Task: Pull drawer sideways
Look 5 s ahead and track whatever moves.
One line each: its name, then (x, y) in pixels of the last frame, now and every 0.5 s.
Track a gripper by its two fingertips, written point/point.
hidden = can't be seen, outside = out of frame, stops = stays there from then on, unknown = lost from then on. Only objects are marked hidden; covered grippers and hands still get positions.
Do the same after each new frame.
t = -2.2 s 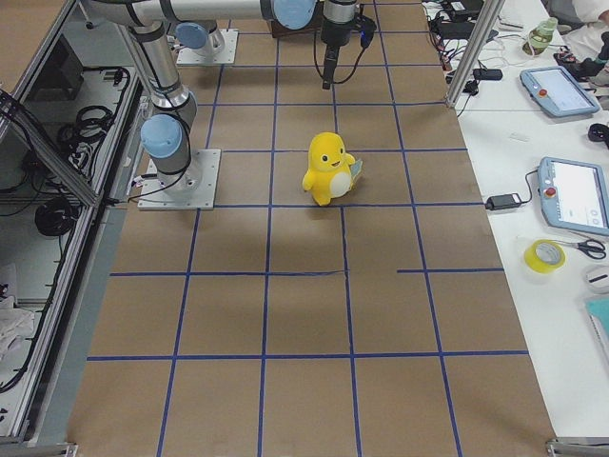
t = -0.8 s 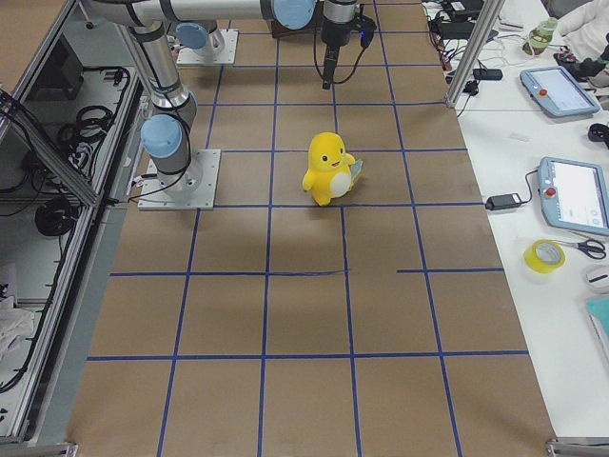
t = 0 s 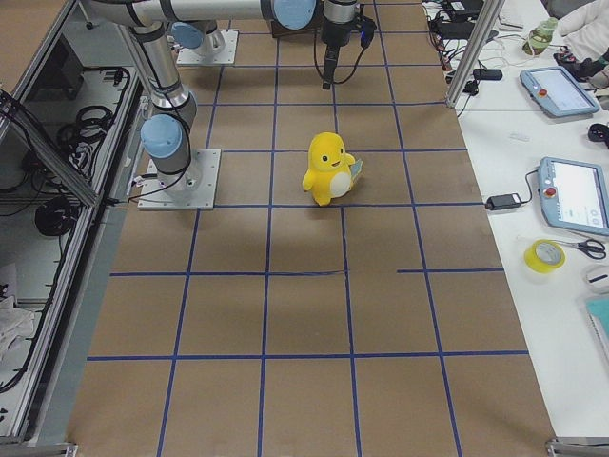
robot's left gripper: outside/(312, 17) outside/(307, 17) outside/(312, 11) outside/(311, 13) outside/(310, 13) outside/(310, 12) outside/(309, 10) outside/(310, 5) outside/(312, 1) stops

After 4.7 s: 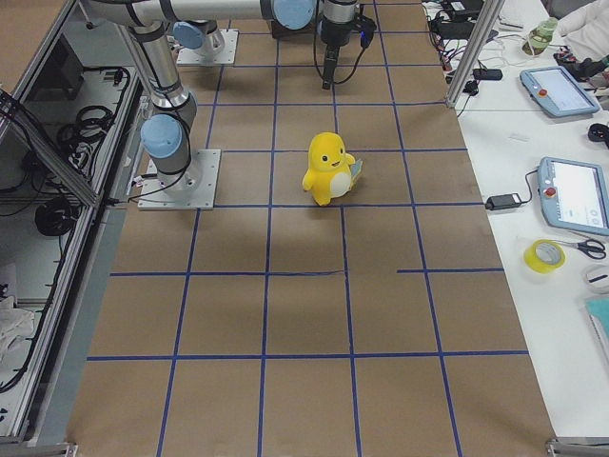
robot's left gripper: outside/(313, 1) outside/(315, 4) outside/(315, 5) (318, 1)/(316, 7) (320, 2)/(318, 8) (321, 4)/(318, 10) stops

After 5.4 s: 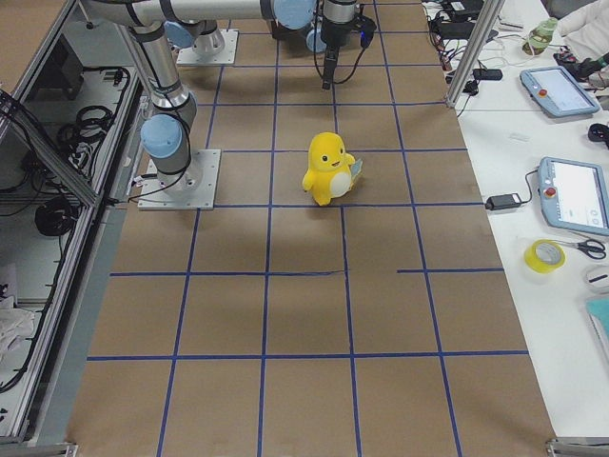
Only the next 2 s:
robot's left gripper: (326, 1)/(319, 18) outside/(323, 12) outside outside outside

